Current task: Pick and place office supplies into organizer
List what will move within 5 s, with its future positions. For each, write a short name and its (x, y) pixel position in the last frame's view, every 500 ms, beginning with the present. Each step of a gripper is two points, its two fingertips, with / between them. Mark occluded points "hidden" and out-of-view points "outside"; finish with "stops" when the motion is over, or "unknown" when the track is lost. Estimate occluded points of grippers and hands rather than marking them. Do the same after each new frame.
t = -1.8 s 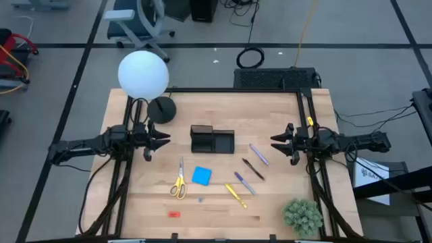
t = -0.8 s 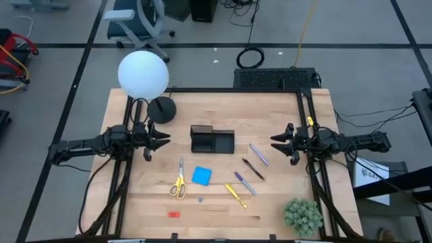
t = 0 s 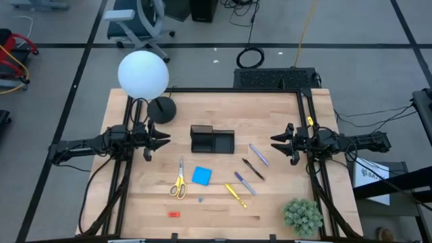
robot's left gripper: (171, 137)/(170, 141) (171, 137)/(170, 141) (171, 137)/(170, 141) (171, 137)/(170, 141) (171, 137)/(170, 141) (170, 135)/(169, 139) (162, 129)/(160, 133) (157, 108)/(155, 114) (181, 109)/(180, 115) (173, 87)/(174, 94) (157, 69)/(162, 74)
robot's right gripper: (270, 147)/(269, 141) (270, 147)/(269, 141) (270, 147)/(269, 141) (270, 147)/(269, 141) (270, 146)/(269, 141) (270, 146)/(269, 141) (280, 141)/(277, 135) (297, 135)/(293, 127) (283, 138)/(279, 128) (281, 120)/(279, 110) (270, 98)/(273, 91)

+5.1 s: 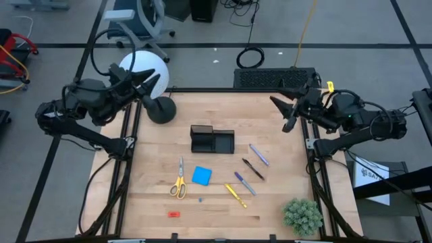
robot's right gripper: (271, 96)/(275, 88) (263, 99)/(268, 92) (263, 114)/(268, 108) (261, 123)/(265, 117) (247, 132)/(250, 126) (250, 139)/(254, 134) (247, 140)/(252, 135) (254, 145)/(259, 140) (255, 150)/(260, 146) (254, 153)/(258, 149) (253, 154)/(257, 150)

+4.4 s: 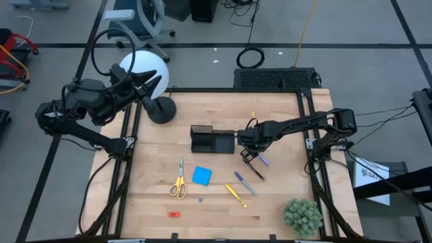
light purple pen: (259, 155) (259, 155) (259, 155) (259, 155) (258, 153) (258, 150) (255, 144) (243, 135) (233, 128) (226, 126) (221, 126)
robot's left gripper: (157, 70)/(162, 75) (157, 70)/(162, 75) (157, 70)/(162, 75) (157, 70)/(162, 75) (157, 70)/(162, 75) (157, 70)/(162, 75) (157, 70)/(162, 75) (157, 70)/(162, 75) (164, 77)/(168, 83) (180, 105)/(181, 111) (182, 110)/(183, 116)
robot's right gripper: (254, 152)/(258, 148) (253, 154)/(257, 150) (254, 154)/(257, 150) (255, 153)/(256, 152) (255, 152)/(255, 152) (254, 150)/(254, 150) (252, 142)/(252, 141) (240, 134)/(240, 134) (230, 128)/(231, 127) (222, 126)/(222, 125) (218, 123)/(218, 122)

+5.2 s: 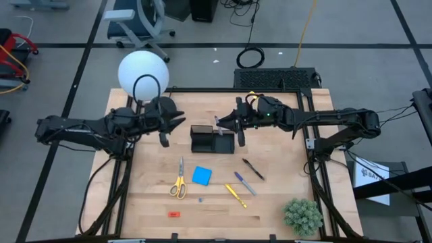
light purple pen: (219, 126) (218, 126) (217, 126) (217, 126) (217, 127) (216, 128) (216, 129) (216, 129) (214, 128) (210, 126) (210, 123)
robot's left gripper: (185, 113)/(186, 118) (194, 119)/(196, 130) (206, 123)/(207, 134) (212, 125)/(213, 136) (216, 126)/(216, 137) (224, 125)/(225, 135) (229, 129)/(229, 136) (229, 134)/(229, 135) (229, 137)/(229, 138) (222, 134)/(221, 135) (220, 138)/(220, 139)
robot's right gripper: (217, 123)/(217, 122) (216, 121)/(216, 120) (216, 123)/(216, 122) (216, 124)/(216, 123) (216, 124)/(216, 123) (216, 127)/(215, 126) (216, 129)/(215, 128) (216, 129)/(215, 127) (217, 131)/(217, 126) (228, 124)/(228, 118) (230, 125)/(231, 120)

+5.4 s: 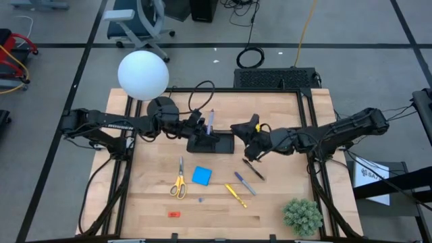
light purple pen: (211, 122) (212, 126) (213, 129) (214, 132) (214, 132) (213, 131) (212, 132) (213, 133) (215, 132) (216, 131) (217, 130)
robot's left gripper: (219, 140)/(219, 141) (218, 146)/(218, 146) (218, 150)/(217, 151) (220, 151)/(220, 152) (220, 152)/(220, 152) (221, 151)/(220, 152) (220, 154)/(220, 154) (220, 153)/(220, 153) (221, 146)/(219, 150) (218, 139)/(215, 144) (205, 122)/(204, 130)
robot's right gripper: (231, 130)/(231, 127) (220, 131)/(219, 130) (217, 130)/(216, 131) (215, 133)/(214, 134) (216, 136)/(215, 136) (210, 140)/(209, 141) (207, 137)/(206, 138) (207, 138)/(207, 138) (210, 134)/(209, 134) (211, 131)/(211, 131) (214, 128)/(214, 127)

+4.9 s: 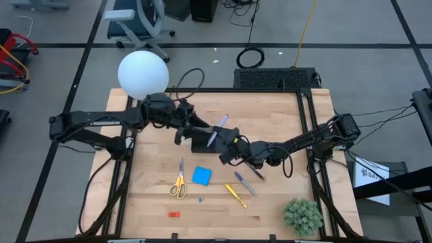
robot's left gripper: (209, 126)/(206, 133) (194, 112)/(193, 121) (185, 116)/(184, 124) stops
robot's right gripper: (214, 128)/(214, 127) (210, 129)/(211, 128) (211, 124)/(212, 122) (210, 124)/(210, 122) (204, 126)/(204, 125) (205, 124)/(206, 123) (205, 126)/(206, 122) (205, 124)/(206, 120) (207, 122)/(208, 119) (217, 127)/(218, 123) (226, 128)/(227, 124)

